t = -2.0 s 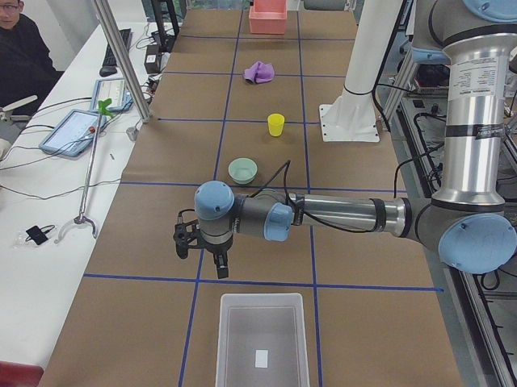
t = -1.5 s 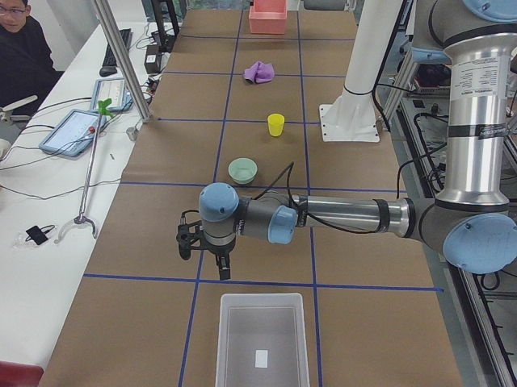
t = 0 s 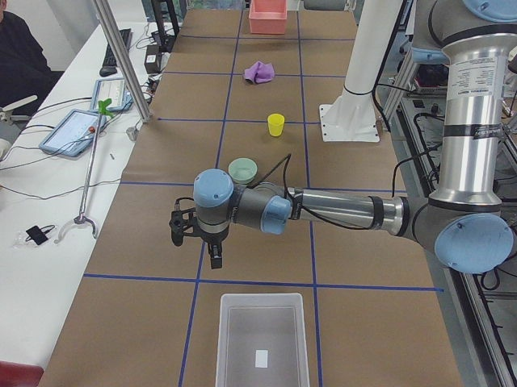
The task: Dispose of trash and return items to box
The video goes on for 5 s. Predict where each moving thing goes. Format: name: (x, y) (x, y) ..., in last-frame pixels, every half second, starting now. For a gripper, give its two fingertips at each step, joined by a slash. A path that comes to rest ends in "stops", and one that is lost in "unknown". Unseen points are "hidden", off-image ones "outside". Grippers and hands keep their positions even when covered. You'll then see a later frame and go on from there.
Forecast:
light green bowl: (242, 170) (242, 170) (242, 170) (242, 170) (242, 170) (242, 170) (243, 163) (244, 154) (234, 152) (223, 175) (213, 197)
robot's left gripper: (216, 263)/(214, 235) (216, 261)/(214, 233) (213, 249)/(212, 222) (219, 205)/(216, 182) (236, 191)/(232, 172) (244, 186)/(241, 168) (245, 182)/(243, 174) (250, 167)/(250, 166) (239, 162)/(239, 162) (221, 195)/(221, 194) (212, 214)/(212, 214)
robot's right gripper: (249, 6)/outside (247, 7)/(250, 0) (245, 8)/(247, 2) (246, 14)/(247, 8) (246, 14)/(247, 9) (246, 14)/(247, 9) (245, 15)/(246, 9) (246, 15)/(246, 9) (247, 29)/(246, 23) (255, 55)/(249, 49) (261, 70)/(255, 65)

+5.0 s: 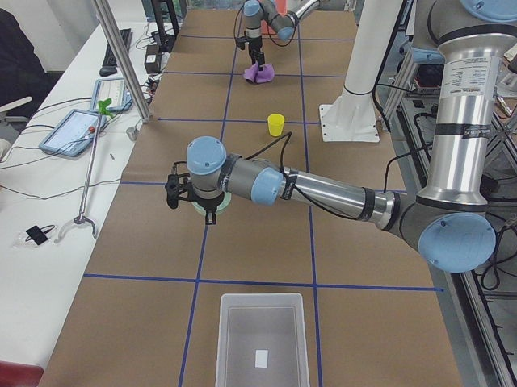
light green bowl: (212, 199) (209, 238) hidden hidden (263, 354) stops
purple cloth: (258, 73) (257, 70) (254, 54) (250, 37) (247, 27) (247, 17) (249, 8) (252, 3) (255, 1) (257, 1) (259, 2)
robot's left gripper: (211, 215)/(211, 214) (207, 245)/(207, 244) (215, 306)/(216, 305) (253, 343)/(254, 342) (261, 359)/(262, 345) (223, 318)/(228, 283) (213, 209)/(211, 182) (229, 154)/(225, 133) (259, 130)/(255, 113) (273, 132)/(270, 116) (277, 133)/(274, 119)
robot's right gripper: (262, 71)/(255, 65) (259, 70)/(257, 68) (253, 47)/(253, 46) (251, 31)/(251, 31) (249, 22)/(249, 22) (248, 8)/(248, 8) outside outside outside outside outside

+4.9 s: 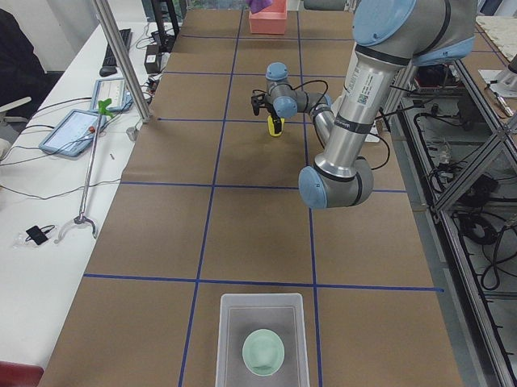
yellow cup: (275, 124) (275, 124) (263, 121) (244, 116) (225, 112) (219, 164) (215, 222) (213, 254) hidden hidden hidden
robot's left gripper: (277, 133)/(273, 118) (277, 132)/(276, 124) (274, 121)/(274, 121) (257, 111)/(257, 111) (229, 116)/(229, 115) (198, 157)/(198, 156) (205, 225)/(205, 224) (224, 300)/(224, 299) (249, 359)/(248, 358) outside/(262, 385) outside
robot's right gripper: outside outside outside outside outside outside (248, 5)/outside (249, 18)/(247, 10) stops

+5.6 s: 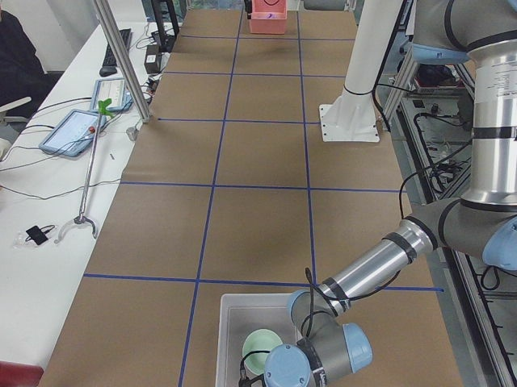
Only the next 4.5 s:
robot's left gripper: outside outside outside/(242, 359) (206, 314)/(210, 279) (207, 273)/(213, 244) (211, 270)/(217, 243) stops
robot's right gripper: (250, 19)/(248, 11) (250, 18)/(248, 11) (251, 17)/(249, 9) (254, 14)/(254, 6) (262, 10)/(263, 3) (266, 8)/(267, 2) stops

